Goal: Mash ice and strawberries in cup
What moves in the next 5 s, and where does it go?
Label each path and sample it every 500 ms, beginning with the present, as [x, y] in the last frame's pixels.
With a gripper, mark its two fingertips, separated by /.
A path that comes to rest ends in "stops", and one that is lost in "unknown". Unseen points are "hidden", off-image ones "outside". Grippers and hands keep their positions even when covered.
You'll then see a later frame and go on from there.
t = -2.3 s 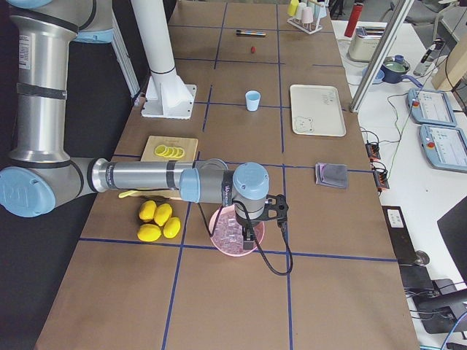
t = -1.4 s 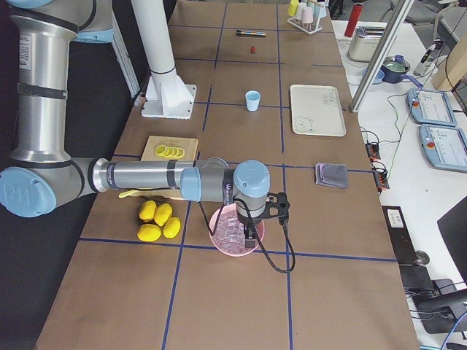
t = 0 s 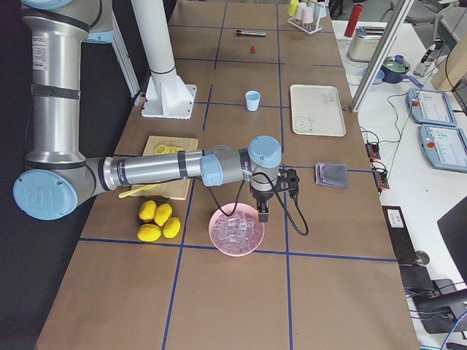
clear ice cube: [243, 237] [243, 237] [243, 237] [243, 237] [243, 237] [243, 237] [243, 237] [243, 237] [244, 233] [245, 229] [255, 212]
robot's right gripper: [261, 195]/[262, 219] [260, 203]/[261, 226] [251, 209]/[252, 231] [245, 212]/[246, 230] [242, 218]/[242, 233] [240, 219]/[241, 233] [239, 222]/[240, 236] [239, 223]/[240, 237] [240, 223]/[241, 235] [241, 223]/[242, 229] [249, 208]/[249, 214]

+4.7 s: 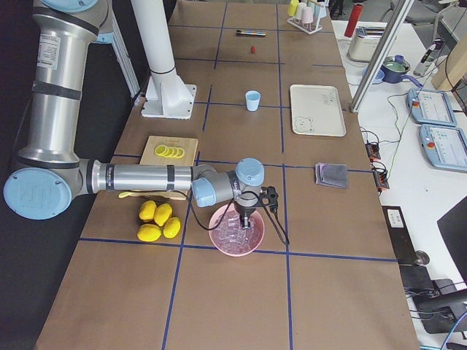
clear ice cube: [246, 227] [262, 202] [263, 160] [261, 116] [257, 94] [254, 89] [253, 91] [252, 94] hidden hidden hidden
robot's right gripper: [243, 220]/[243, 225] [258, 196]/[258, 201] [277, 148]/[278, 153] [267, 108]/[267, 112] [254, 87]/[254, 90] [253, 86]/[252, 89] [252, 88]/[252, 91] [251, 91]/[251, 93] [251, 89]/[251, 95] [257, 80]/[256, 91] [261, 94]/[260, 108]

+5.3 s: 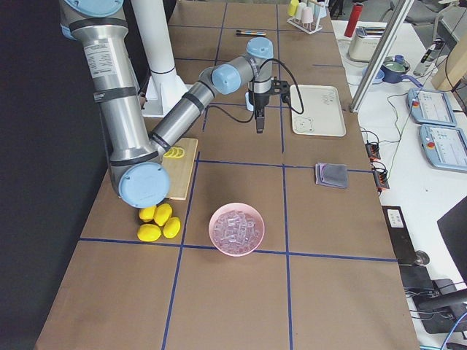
robot's right gripper: [258, 117]/[260, 133] [250, 158]/[254, 177] [245, 191]/[249, 212] [242, 205]/[245, 223] [237, 209]/[239, 224] [232, 213]/[234, 227] [230, 215]/[232, 229] [229, 216]/[231, 229] [230, 217]/[232, 228] [230, 218]/[231, 228] [231, 218]/[232, 223]

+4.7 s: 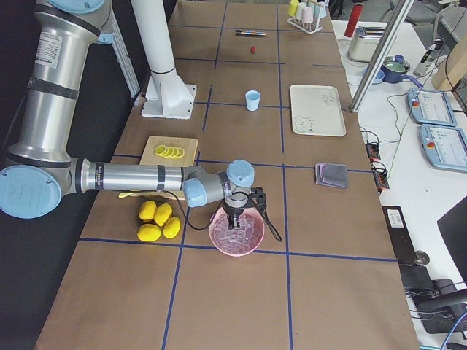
clear ice cube: [235, 228] [239, 208] [247, 166] [255, 125] [257, 100] [254, 85] [253, 88] [253, 93] hidden hidden hidden
robot's right gripper: [230, 218]/[232, 228] [235, 210]/[236, 216] [254, 173]/[255, 178] [262, 123]/[262, 127] [253, 89]/[253, 92] [253, 81]/[252, 84] [255, 88]/[255, 91] [252, 90]/[252, 93] [252, 90]/[252, 93] [253, 87]/[252, 94] [252, 81]/[252, 92]

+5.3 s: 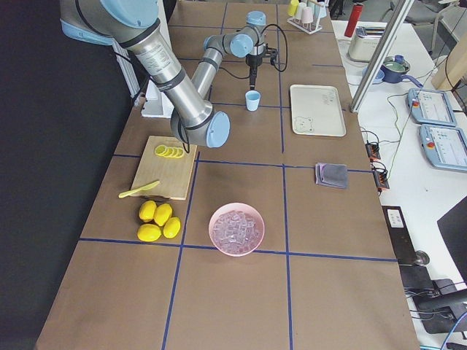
robot's right gripper: [253, 78]/[252, 90] [256, 94]/[256, 108] [255, 136]/[256, 151] [250, 167]/[253, 186] [244, 184]/[249, 204] [235, 204]/[240, 225] [232, 222]/[236, 241] [232, 225]/[235, 243] [232, 228]/[235, 244] [232, 229]/[235, 244] [230, 232]/[233, 247]

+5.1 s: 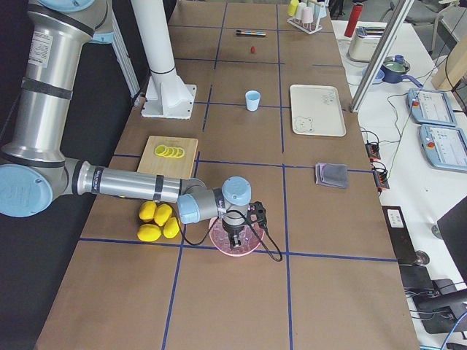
clear ice cube: [238, 246] [238, 246] [238, 246] [237, 246] [242, 229] [250, 199] [258, 169] [262, 130] [260, 96] [257, 94] [254, 92]
robot's right gripper: [230, 232]/[233, 247] [232, 230]/[235, 244] [232, 230]/[235, 243] [231, 230]/[234, 244] [231, 230]/[234, 244] [234, 229]/[235, 234] [247, 183]/[249, 187] [261, 120]/[262, 123] [258, 87]/[258, 90] [255, 86]/[255, 88] [253, 89]/[253, 92]

